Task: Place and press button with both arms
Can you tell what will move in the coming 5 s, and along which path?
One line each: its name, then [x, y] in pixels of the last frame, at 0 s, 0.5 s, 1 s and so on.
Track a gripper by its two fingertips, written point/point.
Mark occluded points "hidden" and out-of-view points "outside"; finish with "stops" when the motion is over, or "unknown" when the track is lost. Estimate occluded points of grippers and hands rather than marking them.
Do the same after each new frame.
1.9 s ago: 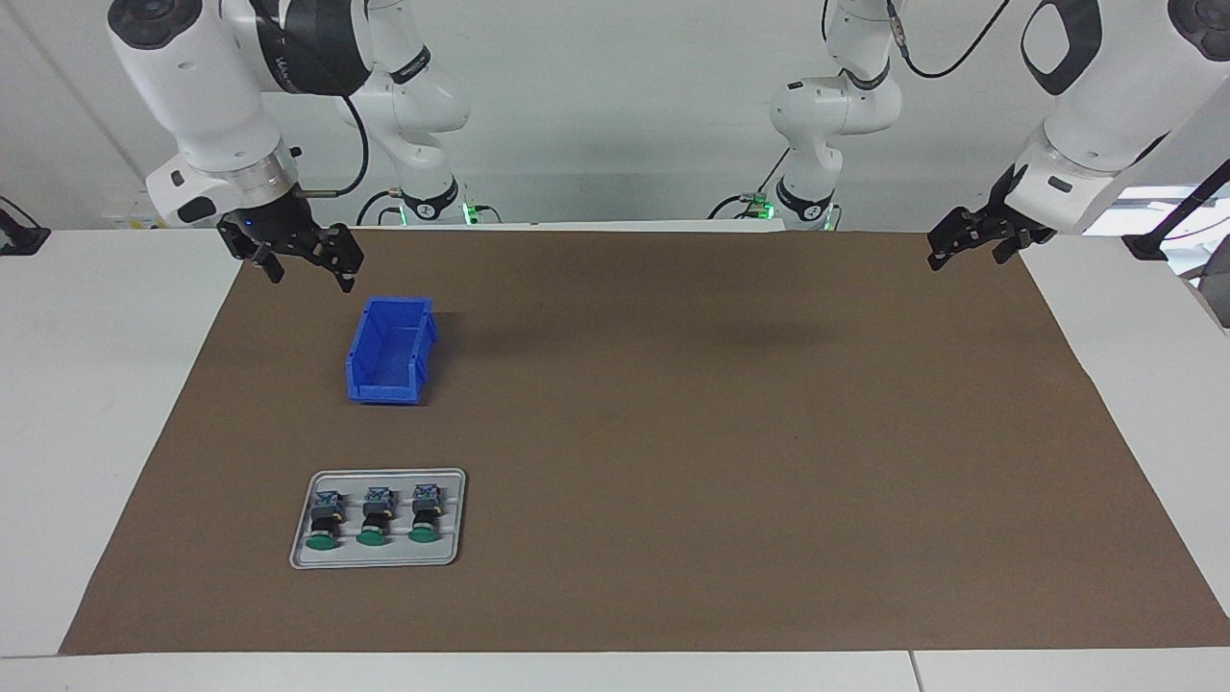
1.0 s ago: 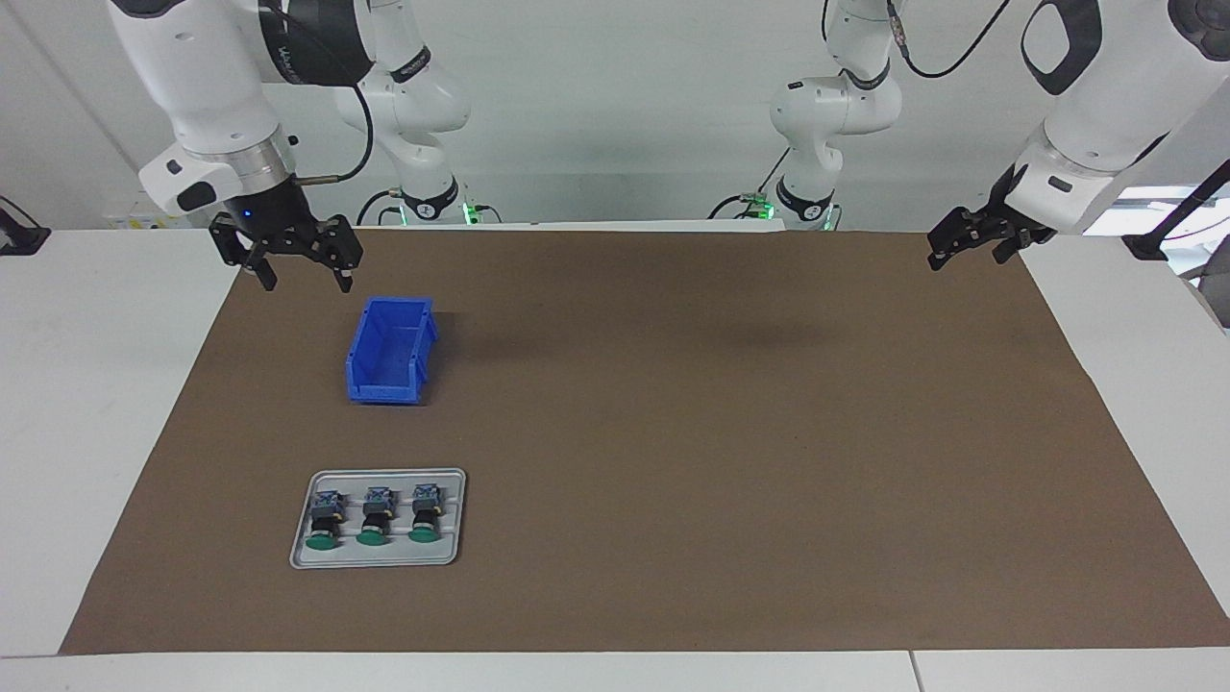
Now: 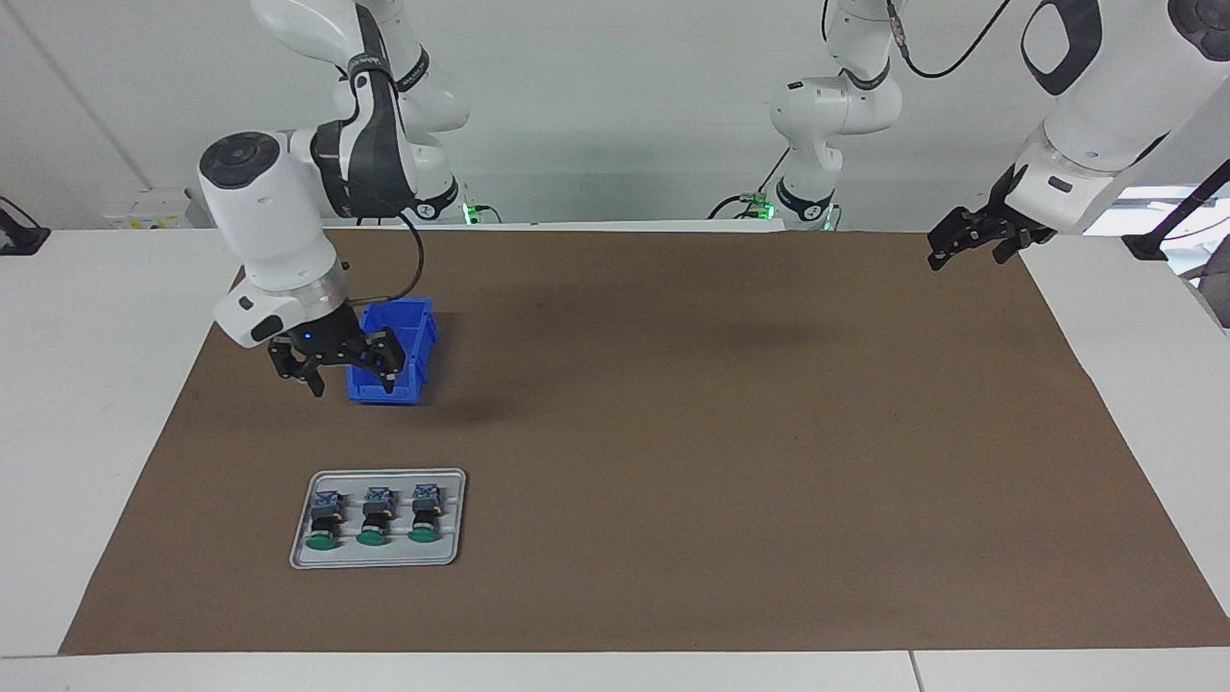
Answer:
green push button: [425, 513] [425, 513] [425, 513] [425, 513] [425, 513] [425, 513] [425, 513] [425, 513] [427, 513] [426, 505] [423, 477]
robot's right gripper: [324, 393]/[389, 390] [362, 448]/[423, 441] [375, 484]/[433, 475] [376, 507]/[434, 497] [391, 528]/[448, 516] [397, 537]/[452, 525] [396, 537]/[448, 526] [404, 538]/[444, 529] [411, 538]/[437, 532] [411, 535]/[436, 529] [392, 521]/[419, 517]

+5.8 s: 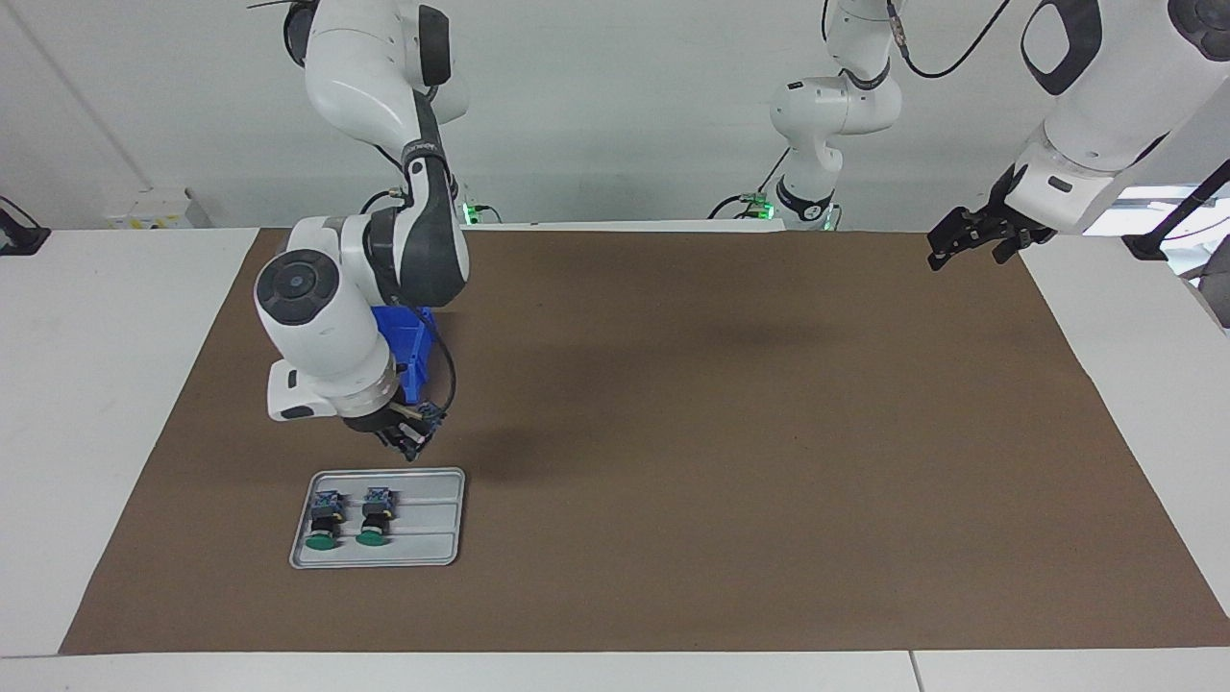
green push button: [419, 431] [472, 415] [524, 399] [559, 385] [579, 373] [586, 378] [595, 379] [610, 372] stops
robot's right gripper: [391, 439]/[412, 452] [450, 407]/[465, 426] [507, 391]/[517, 412] [537, 385]/[547, 406] [559, 366]/[567, 386] [557, 374]/[562, 394] [571, 374]/[576, 393] [592, 364]/[597, 383] [590, 367]/[595, 386] [590, 366]/[595, 385] [587, 357]/[596, 392]

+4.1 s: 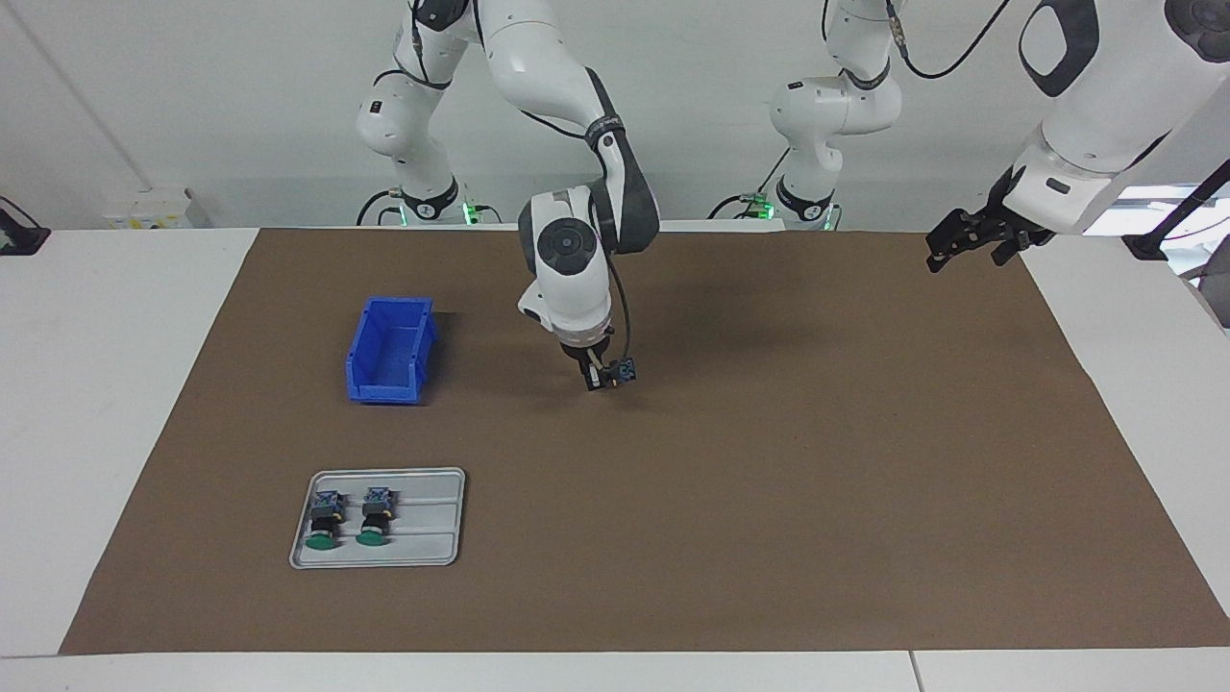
robot's left gripper: [936, 266]/[996, 259] [937, 266]/[997, 259] [937, 267]/[997, 260] [927, 286]/[972, 260] [832, 320]/[837, 271] [676, 374]/[665, 325] [622, 399]/[608, 354] [612, 407]/[598, 365] [597, 403]/[585, 364] [601, 401]/[590, 367] [599, 394]/[594, 379]
robot's right gripper: [589, 367]/[594, 387] [590, 366]/[595, 385] [586, 356]/[595, 393] [522, 371]/[551, 405] [389, 359]/[433, 381] [265, 311]/[324, 324] [250, 242]/[316, 250] [281, 238]/[352, 243] [279, 238]/[350, 243] stops

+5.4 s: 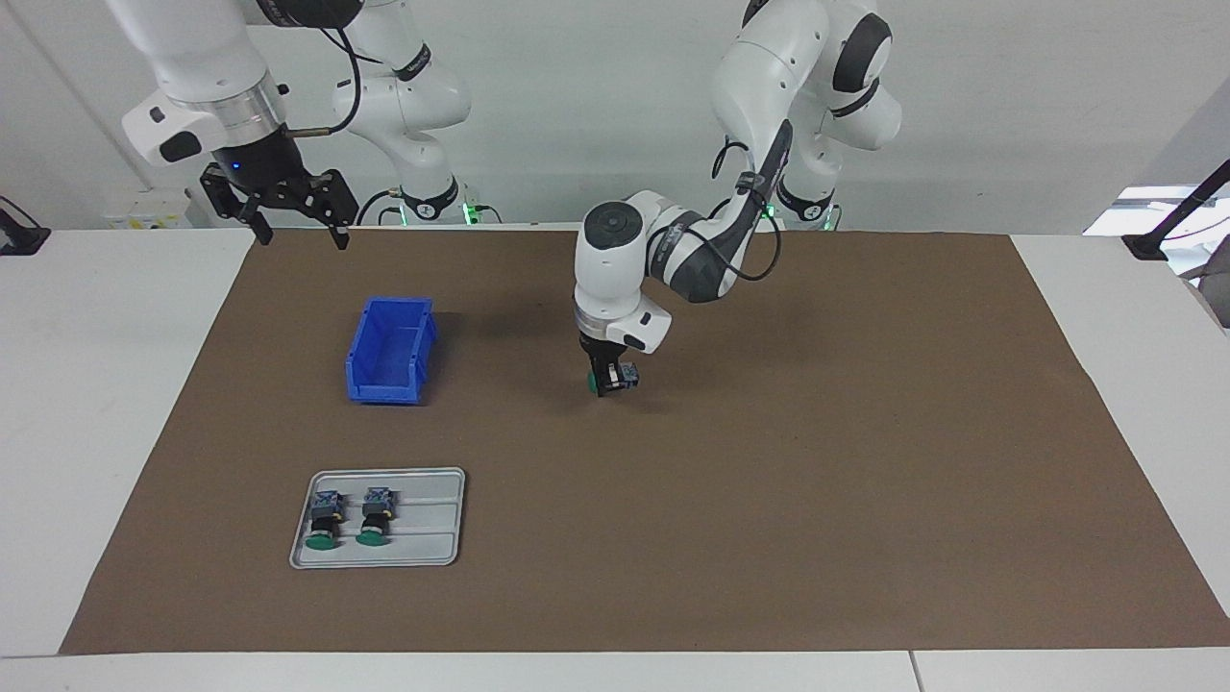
green push button: [613, 379] [642, 375] [634, 377] [636, 378] [635, 385] [635, 393] [636, 398] stops
robot's left gripper: [606, 394]/[600, 379] [634, 391]/[628, 373] [622, 392]/[619, 373] [631, 388]/[626, 370] [625, 396]/[622, 379] [625, 404]/[621, 388] [627, 410]/[624, 393] [629, 412]/[625, 395] [642, 428]/[632, 388] [655, 431]/[644, 385] [694, 427]/[687, 380]
robot's right gripper: [267, 241]/[338, 245] [214, 244]/[286, 247] [199, 243]/[272, 246] [210, 242]/[283, 244] stops

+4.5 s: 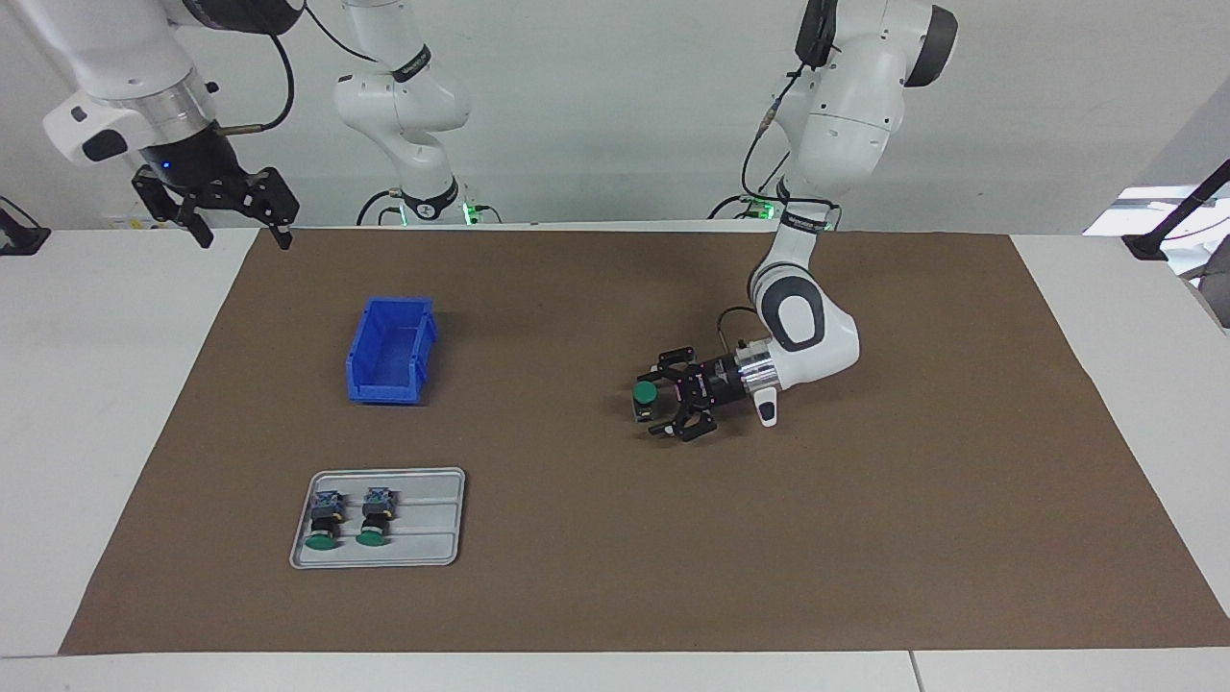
robot's left gripper: [654, 431]/[643, 385] [693, 428]/[685, 381] [747, 416]/[751, 372] [730, 399]/[750, 358] [709, 385]/[743, 349] [672, 377]/[687, 369] [648, 397]/[648, 397] [644, 395]/[644, 395] [641, 388]/[641, 387] stops

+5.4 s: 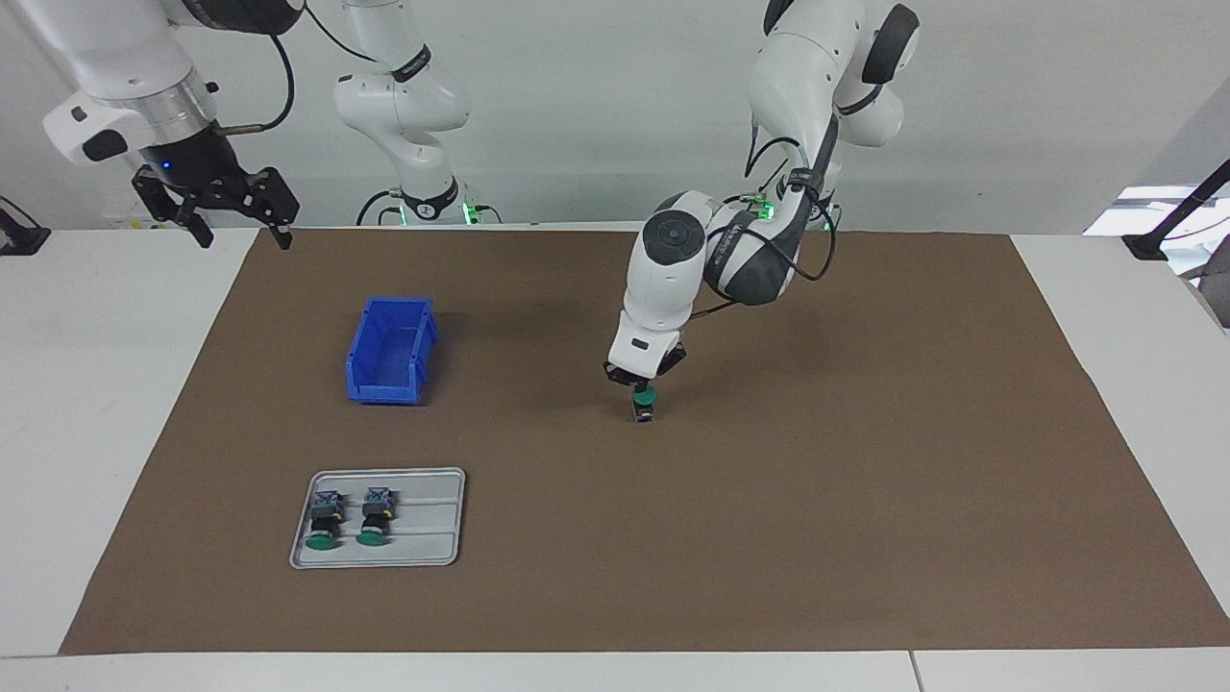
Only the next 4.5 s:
robot's left gripper: [638, 388]/[639, 388] [636, 388]/[640, 387] [642, 373]/[654, 369] [717, 364]/[764, 341] [890, 310]/[942, 293] [933, 246]/[994, 235] stops
robot's right gripper: [211, 242]/[284, 244] [211, 242]/[284, 244] [211, 242]/[284, 244] [211, 242]/[284, 244] [211, 242]/[284, 244] [216, 237]/[288, 238] [213, 228]/[285, 224] [295, 257]/[365, 253] [395, 312]/[460, 308] [490, 366]/[550, 361]

